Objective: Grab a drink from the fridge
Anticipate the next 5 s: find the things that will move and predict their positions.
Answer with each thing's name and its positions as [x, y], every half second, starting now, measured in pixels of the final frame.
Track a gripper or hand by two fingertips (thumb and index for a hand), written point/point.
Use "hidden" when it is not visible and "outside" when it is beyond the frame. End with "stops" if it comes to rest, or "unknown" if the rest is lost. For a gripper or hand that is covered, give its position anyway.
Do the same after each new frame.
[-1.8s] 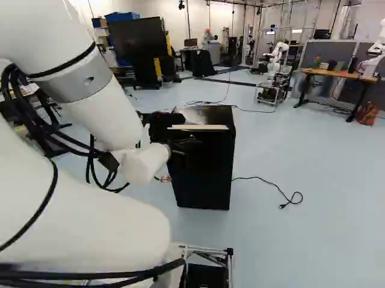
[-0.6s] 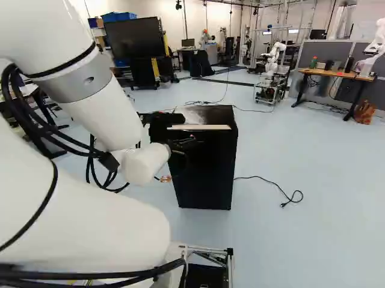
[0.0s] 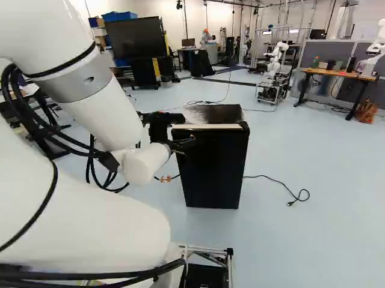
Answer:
black mini fridge door: [211, 167] [218, 165] [220, 164] [223, 163] [226, 161] stops
black gripper with orange fingertips: [167, 128]/[197, 139] [167, 128]/[197, 139] [167, 128]/[197, 139] [167, 128]/[197, 139] [167, 128]/[197, 139] [167, 128]/[197, 139] [166, 126]/[196, 138] [163, 124]/[192, 136] stops

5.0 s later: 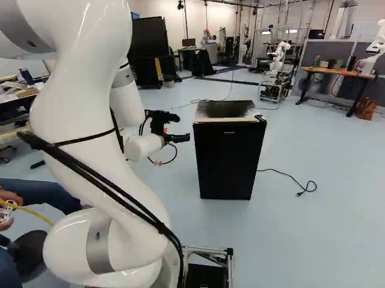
black gripper with orange fingertips: [168, 129]/[190, 136] [174, 130]/[194, 137] [182, 130]/[199, 137] [185, 127]/[202, 135] [189, 124]/[205, 134] [192, 124]/[206, 134] stops
human hand on the right: [4, 206]/[21, 205] [4, 205]/[21, 205] [4, 205]/[20, 205] [6, 203]/[20, 205] [7, 201]/[20, 204] stops

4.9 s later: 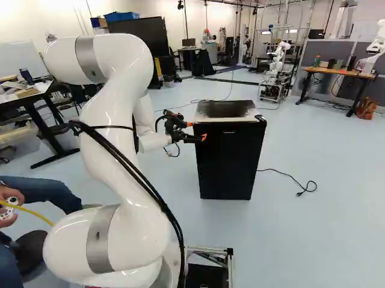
black mini fridge door: [228, 160] [228, 163] [229, 166] [229, 169] [231, 171] [232, 174] [236, 177] [241, 181] [247, 184] [252, 186] [256, 187]
black gripper with orange fingertips: [194, 124]/[207, 134] [195, 127]/[208, 138] [196, 129]/[209, 141] [197, 132]/[211, 145] [203, 138]/[216, 151] [208, 143]/[221, 158] [219, 148]/[231, 166] [232, 156]/[242, 177] [247, 160]/[254, 187] [257, 160]/[262, 188] [265, 158]/[268, 187]

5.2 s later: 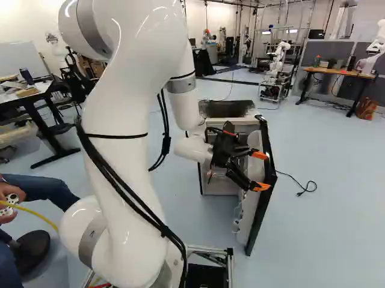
black mini fridge door: [257, 187] [266, 188] [275, 188] [278, 188] stops
black gripper with orange fingertips: [268, 158]/[271, 186] [282, 157]/[283, 186] [296, 157]/[295, 186] [304, 157]/[303, 187] [302, 155]/[303, 185] [287, 147]/[297, 175] [266, 137]/[283, 161] [241, 136]/[262, 152] [226, 139]/[249, 149] [212, 141]/[237, 147] [205, 144]/[230, 149]
human hand on the left: [6, 207]/[17, 212] [6, 207]/[17, 212] [6, 207]/[17, 212] [5, 207]/[17, 212] [5, 207]/[16, 213] [4, 208]/[16, 214] [3, 209]/[15, 216] [2, 214]/[13, 221] [1, 221]/[8, 227] [1, 229]/[6, 235] [1, 234]/[6, 241]
human hand on the right: [6, 200]/[22, 201] [6, 200]/[22, 201] [6, 200]/[22, 201] [5, 200]/[22, 201] [5, 200]/[21, 201] [4, 200]/[21, 202] [5, 200]/[20, 203] [5, 204]/[20, 206] [3, 210]/[13, 214] [3, 218]/[10, 223] [5, 222]/[12, 228]

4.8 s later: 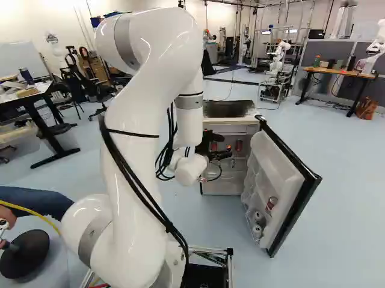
black mini fridge door: [279, 188] [279, 188] [279, 188] [279, 188] [279, 188] [279, 189] [280, 192] [282, 197] [284, 201] stops
black gripper with orange fingertips: [205, 142]/[230, 147] [204, 146]/[229, 151] [203, 150]/[229, 156] [203, 154]/[228, 161] [203, 157]/[228, 164] stops
human hand on the left: [1, 235]/[5, 241] [2, 234]/[8, 241] [2, 232]/[10, 238] [2, 228]/[9, 235] [2, 227]/[9, 234] [2, 228]/[8, 235] [1, 230]/[7, 236] outside outside outside outside
human hand on the right: [4, 223]/[11, 229] [6, 222]/[13, 228] [7, 220]/[14, 226] [6, 217]/[14, 224] [6, 216]/[14, 223] [5, 217]/[13, 224] [3, 220]/[9, 228] [0, 227]/[2, 234] outside outside [7, 279]/[24, 277]

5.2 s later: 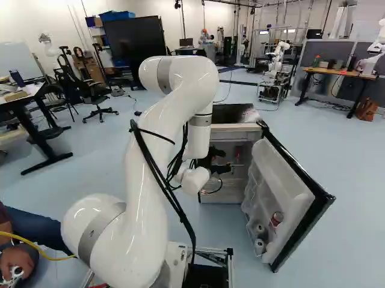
black gripper with orange fingertips: [206, 157]/[230, 164] [207, 156]/[231, 163] [208, 155]/[232, 162] [211, 154]/[233, 160] [213, 153]/[235, 158] [213, 152]/[235, 157] [211, 153]/[231, 157] [208, 153]/[227, 155] stops
human hand on the right: [7, 279]/[24, 277] [6, 258]/[20, 261] [5, 238]/[16, 245] outside outside outside outside outside outside outside outside

